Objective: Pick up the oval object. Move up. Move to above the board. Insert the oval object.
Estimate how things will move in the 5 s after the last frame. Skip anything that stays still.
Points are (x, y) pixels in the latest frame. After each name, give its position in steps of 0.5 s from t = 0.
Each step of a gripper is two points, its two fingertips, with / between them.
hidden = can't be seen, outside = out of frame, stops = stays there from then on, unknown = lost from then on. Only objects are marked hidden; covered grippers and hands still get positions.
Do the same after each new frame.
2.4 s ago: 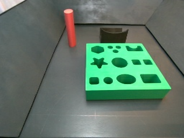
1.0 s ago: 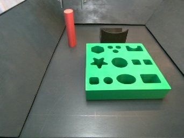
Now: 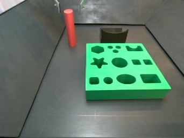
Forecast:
red oval peg: (70, 28) (70, 28) (70, 28) (70, 28) (67, 28) (66, 28) (65, 23) (66, 14) (68, 6) (69, 2) (71, 1)
gripper: (80, 14)/(62, 13) (77, 20)/(59, 20) (77, 20)/(58, 21) (78, 24)/(58, 24) (72, 24)/(63, 24) (71, 24)/(62, 25) (70, 20)/(62, 20) (70, 10)/(61, 10) outside outside outside

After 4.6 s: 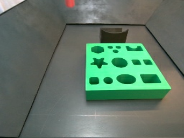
red oval peg: (70, 1) (71, 1) (75, 3) (81, 4) (84, 4) (84, 5) (86, 7) (94, 9) (101, 12) (109, 18) (117, 27)
gripper: outside outside outside outside outside outside outside outside outside (115, 6)/(108, 1) (121, 24)/(117, 18)

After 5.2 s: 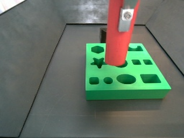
red oval peg: (120, 31) (119, 36) (122, 40) (127, 44) (132, 46) (138, 49) (140, 51) (136, 52) (133, 54) (134, 56) (133, 60)
gripper: (123, 30)/(120, 23) (124, 38)/(121, 30) (127, 42)/(123, 34) (134, 45)/(127, 37) (143, 49)/(134, 41) (149, 50)/(139, 43) (149, 51)/(140, 44) (143, 53)/(135, 46) (140, 55)/(134, 47) (141, 56)/(136, 49) (138, 63)/(133, 56)

